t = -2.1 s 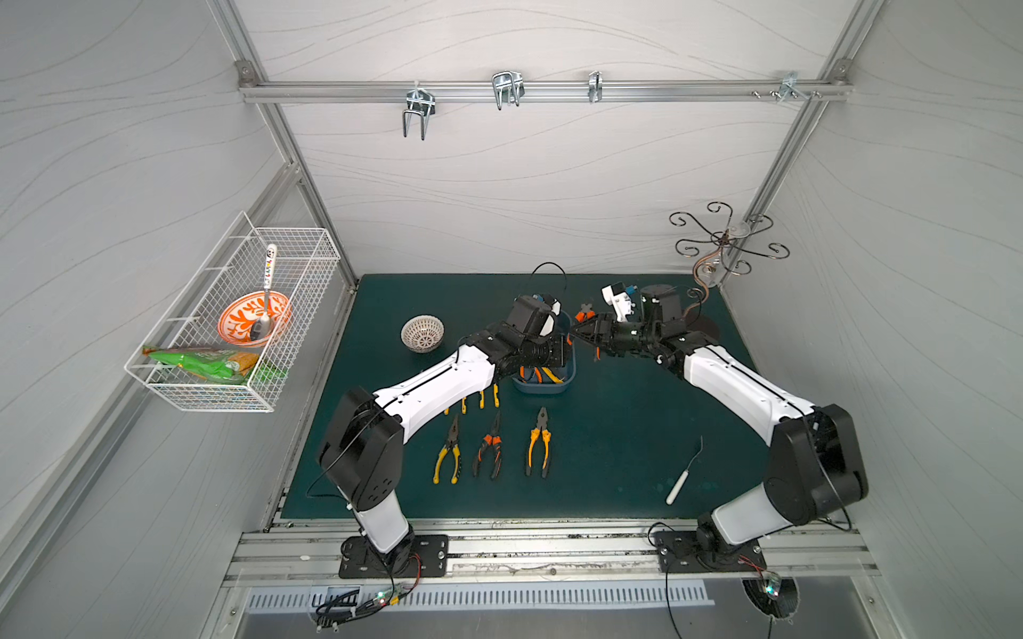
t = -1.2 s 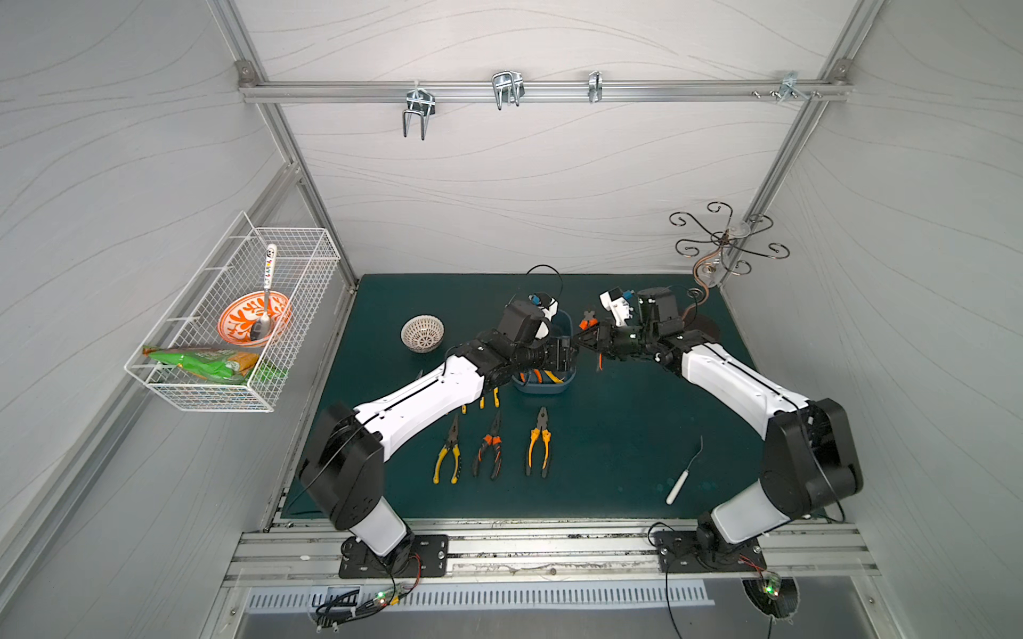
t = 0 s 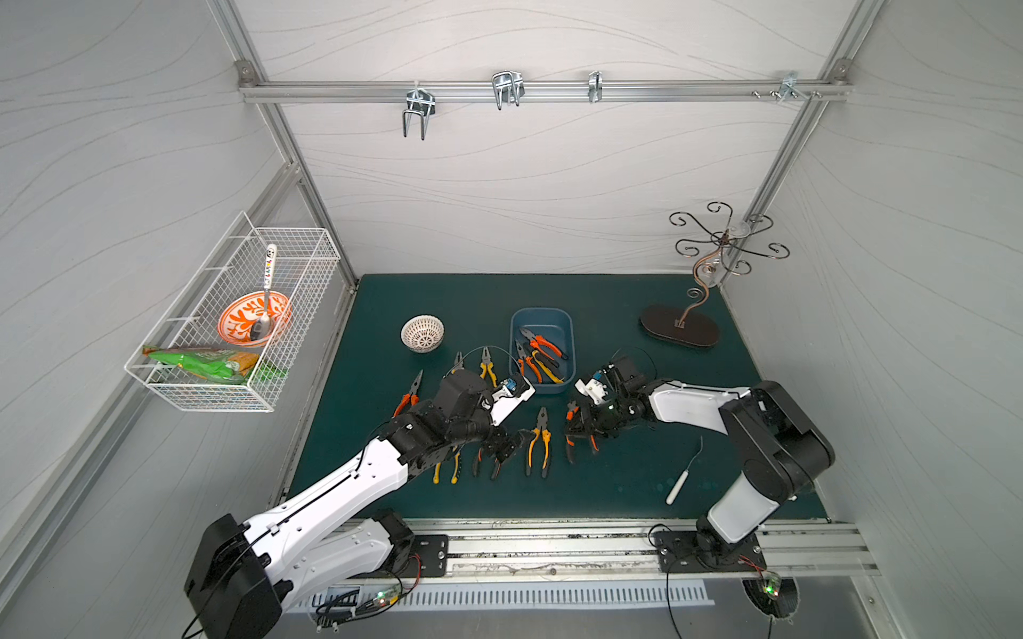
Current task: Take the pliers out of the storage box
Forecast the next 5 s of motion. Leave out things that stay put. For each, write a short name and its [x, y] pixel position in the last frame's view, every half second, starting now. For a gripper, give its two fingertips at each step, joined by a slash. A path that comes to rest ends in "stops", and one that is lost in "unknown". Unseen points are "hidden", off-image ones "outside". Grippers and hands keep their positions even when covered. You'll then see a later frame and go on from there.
yellow-handled pliers: [542, 366] [542, 366] [542, 366] [542, 366] [542, 366] [542, 366] [542, 366] [540, 366] [539, 366] [537, 362] [537, 342]
left gripper: [526, 436]/[507, 457] [523, 438]/[504, 458] [527, 431]/[508, 452] [543, 377]/[530, 397] [558, 350]/[537, 357] [556, 358]/[535, 361] [553, 361]/[535, 363] [548, 363]/[534, 364] [543, 366]/[532, 366] [539, 359]/[531, 359] [530, 338]/[527, 344]
right gripper: [571, 422]/[572, 428] [569, 427]/[571, 434] [581, 416]/[584, 432] [587, 401]/[590, 415] [592, 394]/[595, 409] [593, 393]/[596, 407] [595, 393]/[598, 407] [593, 393]/[596, 407] [592, 393]/[595, 406] [591, 392]/[595, 406] [596, 371]/[600, 384]

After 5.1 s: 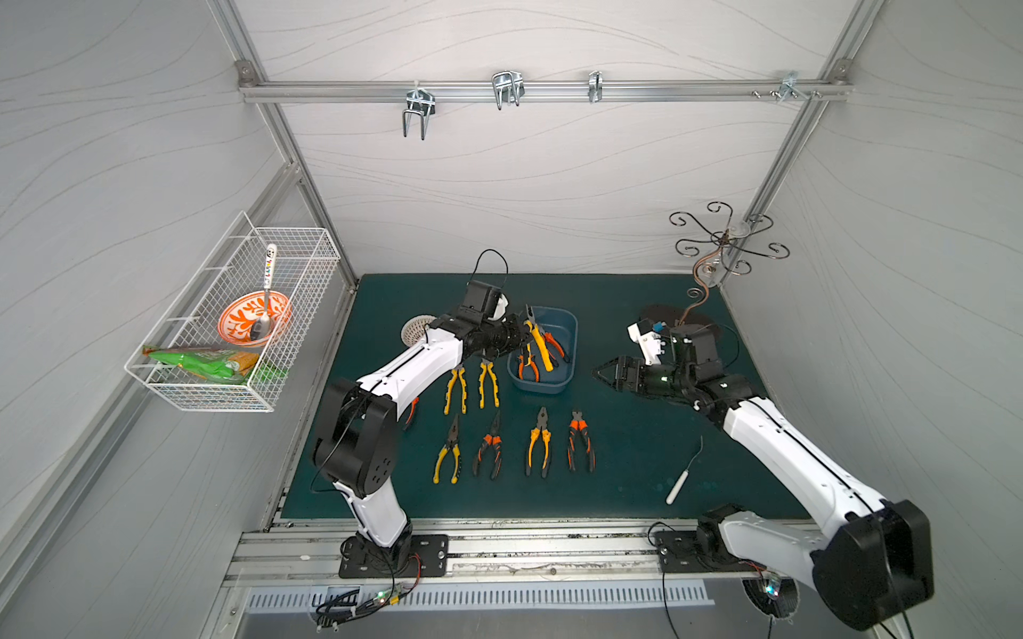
yellow-handled pliers: [537, 339] [573, 336] [597, 339] [615, 344] [615, 352] [615, 360] [608, 408] [606, 435] stops
left gripper: [529, 335]/[526, 342] [566, 334]/[564, 340] [590, 338]/[588, 344] [608, 342]/[607, 348] [606, 348]/[604, 357] [603, 355]/[602, 365] [573, 387]/[563, 406] [540, 412]/[525, 433] [532, 417]/[516, 438] [546, 396]/[533, 417] [548, 360]/[528, 366]
right gripper: [596, 367]/[601, 380] [610, 347]/[614, 360] [614, 343]/[617, 357] [617, 340]/[620, 355] [615, 346]/[617, 358] [613, 353]/[614, 360] [605, 396]/[607, 402] [600, 421]/[602, 428] [596, 423]/[600, 431] [607, 407]/[611, 422] [606, 396]/[609, 411]

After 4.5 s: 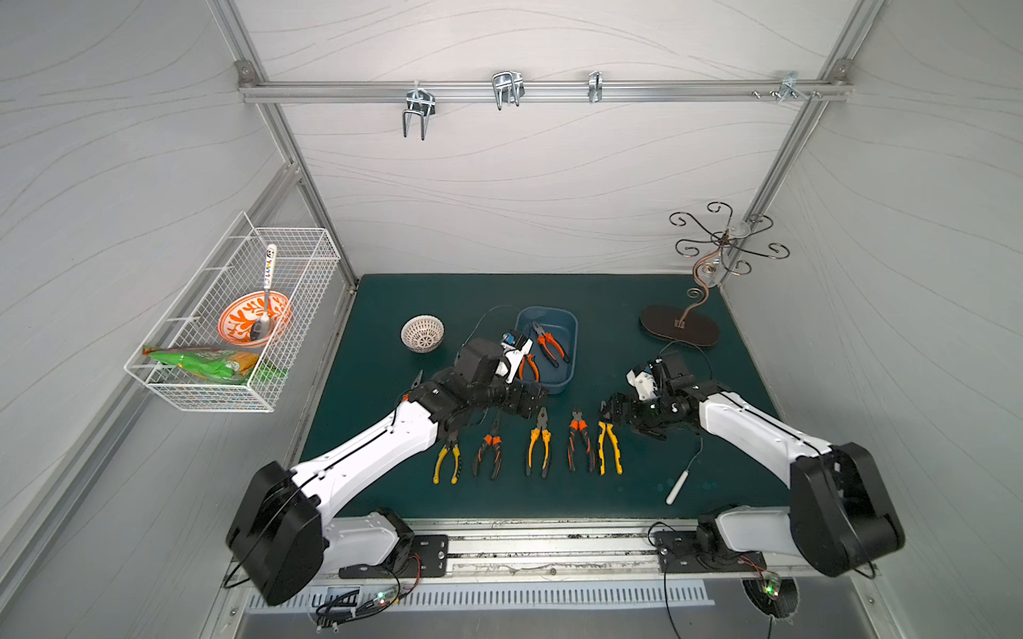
orange needle-nose pliers: [527, 363] [527, 363] [527, 363] [529, 363] [528, 360] hidden [575, 340] [581, 338] [587, 340] [590, 342] [604, 362]
left gripper: [547, 395]/[534, 415] [548, 357]/[528, 363] [542, 367]/[522, 367] [536, 369]/[524, 369] [533, 365]/[524, 365] [538, 348]/[530, 349] [571, 359]/[565, 365] [584, 358]/[579, 366] [589, 355]/[584, 363] [594, 355]/[585, 372] [577, 393]/[564, 414]
right gripper: [607, 406]/[612, 422] [606, 395]/[609, 410] [606, 395]/[609, 409] [604, 395]/[608, 409] [604, 395]/[607, 409] [606, 379]/[610, 392] [602, 340]/[612, 358] [589, 339]/[598, 356] [587, 339]/[593, 351] [590, 342]/[593, 348] [603, 358]/[606, 363]

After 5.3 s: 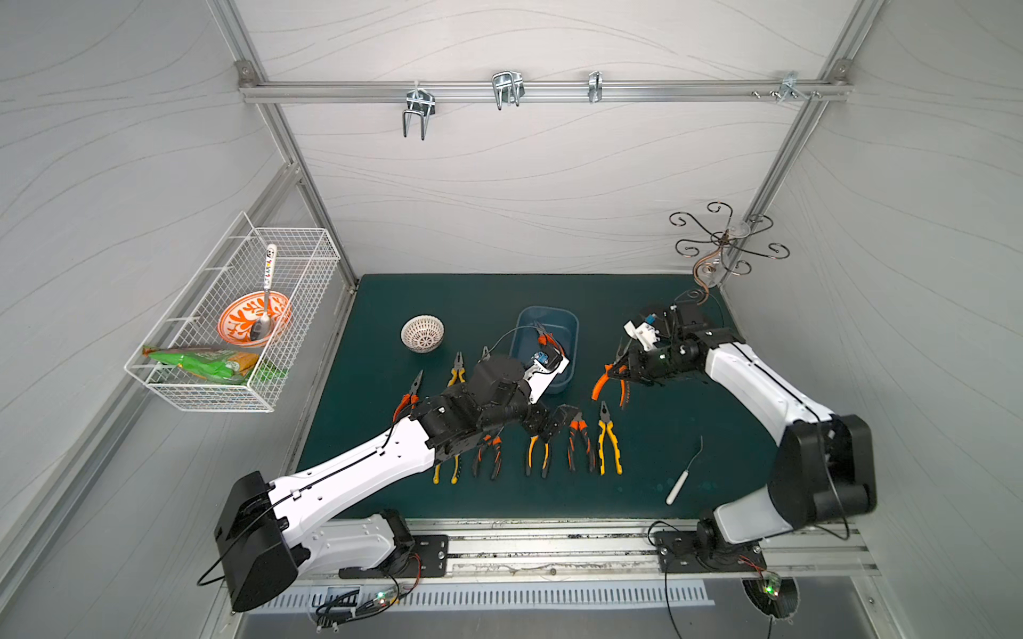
orange needle-nose pliers: [612, 374] [597, 361] stops
left gripper: [567, 415]/[551, 438] [543, 419]/[527, 439] [540, 416]/[524, 438] [541, 408]/[525, 431] [548, 388]/[534, 409] [558, 364]/[540, 378] [566, 350]/[545, 355] [566, 352]/[549, 355] [561, 353]/[550, 354] [553, 350]/[545, 350] [550, 346]/[543, 348]
right gripper: [611, 367]/[614, 372] [595, 351]/[600, 356] [594, 355]/[599, 360] [594, 357]/[600, 363] [593, 349]/[601, 358] [599, 346]/[605, 358] [610, 352]/[615, 365] [616, 360]/[621, 373] [612, 361]/[617, 374] [611, 359]/[616, 372] [599, 354]/[603, 369]

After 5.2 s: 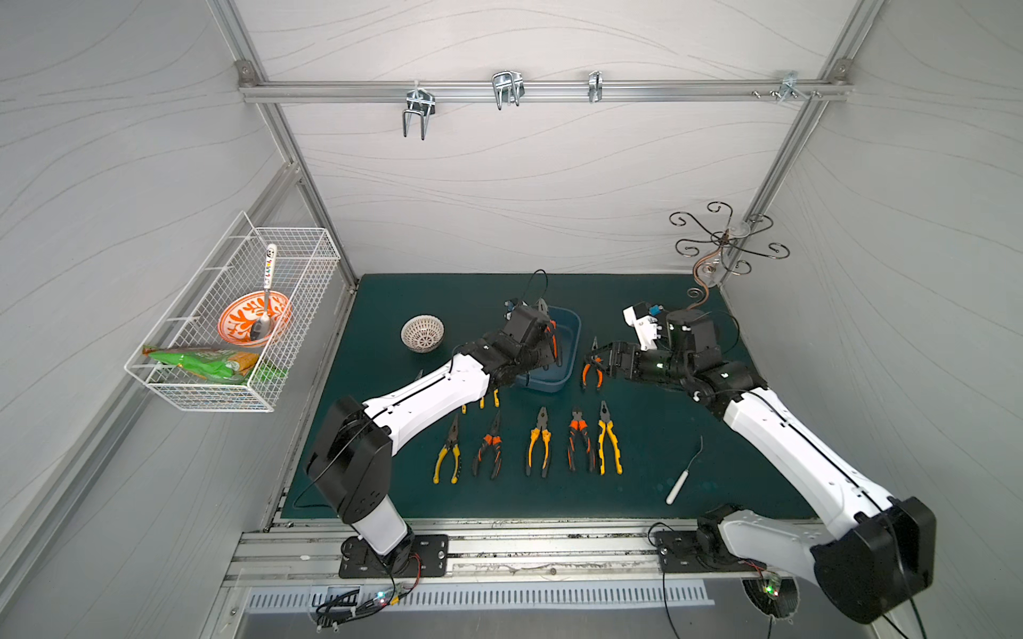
red-orange and black pliers: [547, 331] [565, 336] [582, 345] [599, 360] [615, 374] stops
left gripper: [550, 345]/[543, 348] [565, 351]/[559, 356] [575, 364]/[569, 373] [579, 388]/[568, 401] [583, 412]/[566, 430] [585, 427]/[566, 447] [583, 425]/[564, 446] [527, 402]/[513, 420] [476, 393]/[459, 407] [444, 385]/[427, 393] [438, 369]/[425, 379]
right gripper: [591, 351]/[595, 367] [579, 344]/[583, 357] [579, 345]/[582, 356] [595, 357]/[599, 366] [612, 370]/[615, 377] [618, 373]/[622, 380] [617, 367]/[620, 376] [637, 368]/[642, 382] [663, 380]/[670, 395] [651, 379]/[657, 393] [647, 366]/[654, 380]

